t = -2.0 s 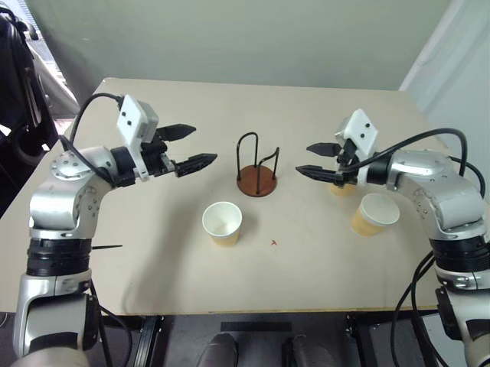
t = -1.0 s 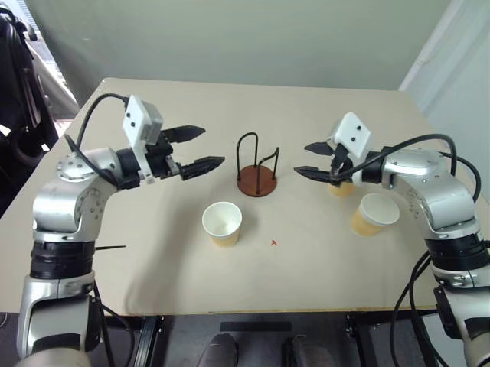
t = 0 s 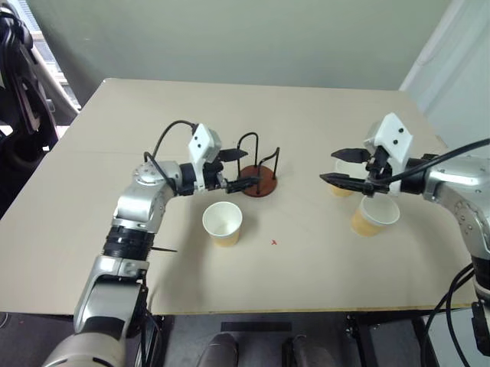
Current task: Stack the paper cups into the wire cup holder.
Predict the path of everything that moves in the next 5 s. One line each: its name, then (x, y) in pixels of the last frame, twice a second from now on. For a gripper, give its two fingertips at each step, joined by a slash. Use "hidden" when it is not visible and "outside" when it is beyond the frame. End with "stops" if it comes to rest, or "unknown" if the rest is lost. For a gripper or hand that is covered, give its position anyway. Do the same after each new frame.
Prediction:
wire cup holder with wooden base: (258, 167) (258, 167) (260, 170) (265, 177) (282, 187) (298, 196) (292, 209) (291, 206) stops
left gripper: (248, 153)/(262, 178) (258, 158)/(271, 184) (265, 162)/(276, 180) (272, 172)/(275, 176) (290, 183)/(292, 188) (305, 194)/(308, 200) (302, 208)/(302, 216) (305, 194)/(301, 228) (292, 177)/(292, 211) (277, 156)/(281, 192) (259, 148)/(266, 184)
right gripper: (331, 154)/(319, 176) (334, 156)/(323, 177) (339, 157)/(326, 178) (348, 161)/(335, 180) (355, 169)/(343, 189) (367, 168)/(355, 191) (364, 171)/(352, 193) (363, 169)/(351, 193) (361, 166)/(349, 189) (358, 162)/(346, 185) (352, 157)/(344, 178)

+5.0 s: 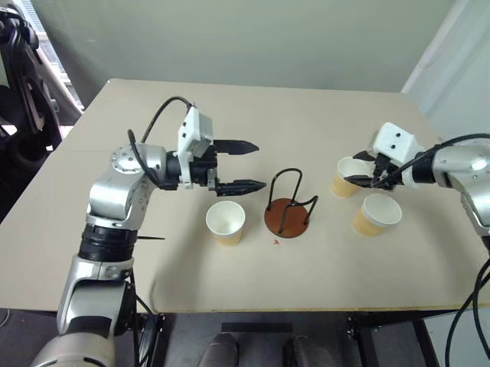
tan paper cup: (350, 177) (350, 177) (351, 178) (345, 177) (329, 169) (313, 161) (311, 171) (289, 194) (288, 196) stops
left gripper: (259, 148)/(266, 184) (251, 154)/(257, 191) (251, 153)/(257, 191) (251, 153)/(257, 190) (252, 154)/(257, 190) (253, 154)/(257, 190) (251, 154)/(256, 190) (250, 152)/(256, 188) (250, 152)/(256, 188) (230, 175)/(227, 216) (228, 193)/(217, 233)
right gripper: (352, 157)/(344, 178) (353, 167)/(346, 186) (350, 174)/(344, 184) (343, 176)/(339, 183) (329, 171)/(325, 179) (315, 166)/(311, 175) (314, 175)/(310, 184) (298, 183)/(299, 203) (287, 167)/(288, 205) (289, 149)/(286, 187) (293, 152)/(289, 189)

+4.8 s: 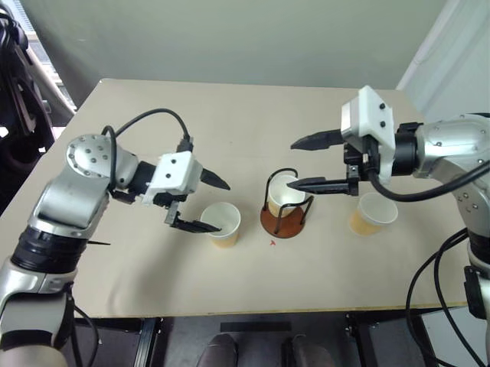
tan paper cup: (220, 226) (220, 226) (220, 226) (220, 226) (223, 221) (241, 183) (272, 154) (279, 160) (279, 167) (278, 173) (277, 178)
left gripper: (230, 189)/(221, 229) (225, 199)/(211, 239) (222, 208)/(204, 247) (223, 222)/(209, 251) (224, 226)/(224, 237) (239, 186)/(245, 198) (267, 157)/(275, 171) (276, 164)/(282, 177) (275, 171)/(281, 183) (275, 178)/(280, 189) (276, 183)/(278, 194)
right gripper: (290, 147)/(286, 184) (297, 160)/(294, 197) (303, 167)/(300, 204) (306, 166)/(303, 202) (313, 174)/(310, 208) (323, 176)/(318, 208) (326, 175)/(321, 206) stops

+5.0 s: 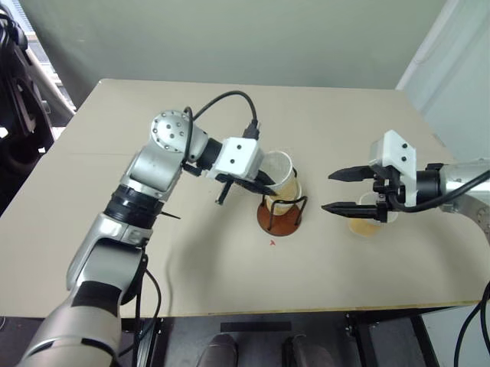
tan paper cup: (277, 178) (284, 192) stops
tan paper cup: (372, 214) (372, 214) (374, 214) (374, 214) (374, 214) (374, 214) (368, 204) (351, 179) (331, 151) (307, 162) (306, 163)
left gripper: (276, 183)/(278, 194) (286, 176)/(270, 210) (287, 167)/(272, 203) (276, 122)/(278, 163) (267, 139)/(265, 181) (258, 155)/(252, 199) (250, 161)/(243, 203) (241, 157)/(237, 198) (233, 154)/(231, 193) stops
right gripper: (328, 177)/(322, 207) (329, 178)/(322, 207) (331, 177)/(324, 206) (348, 190)/(340, 219) (356, 199)/(350, 223) (365, 207)/(361, 227) (362, 204)/(358, 216) (349, 181)/(344, 192) (334, 156)/(327, 166) (308, 167)/(302, 177) (305, 172)/(302, 180)

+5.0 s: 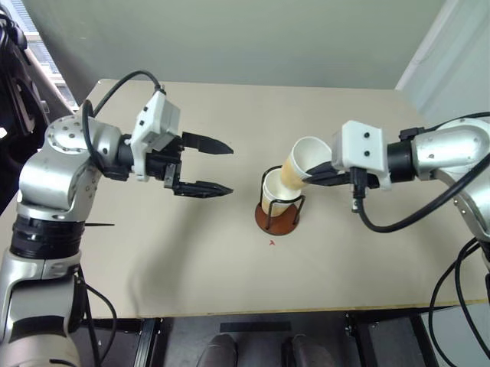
tan paper cup: (306, 163) (300, 166) (296, 169) (292, 154) (288, 160) (283, 172) (277, 183) (274, 188) stops
left gripper: (234, 152)/(234, 190) (234, 150)/(234, 190) (235, 150)/(234, 190) (236, 150)/(236, 190) (236, 150)/(236, 190) (236, 150)/(236, 190) (236, 150)/(236, 190) (235, 148)/(236, 187) (228, 147)/(233, 182) (216, 143)/(229, 173) (210, 138)/(227, 166)
right gripper: (305, 172)/(302, 180) (300, 176)/(297, 184) (296, 178)/(292, 186) (293, 162)/(289, 171) (290, 167)/(285, 176) (285, 172)/(284, 187) (279, 176)/(284, 198) (283, 162)/(283, 187) (310, 143)/(301, 165) (340, 140)/(325, 156) (349, 139)/(332, 151)

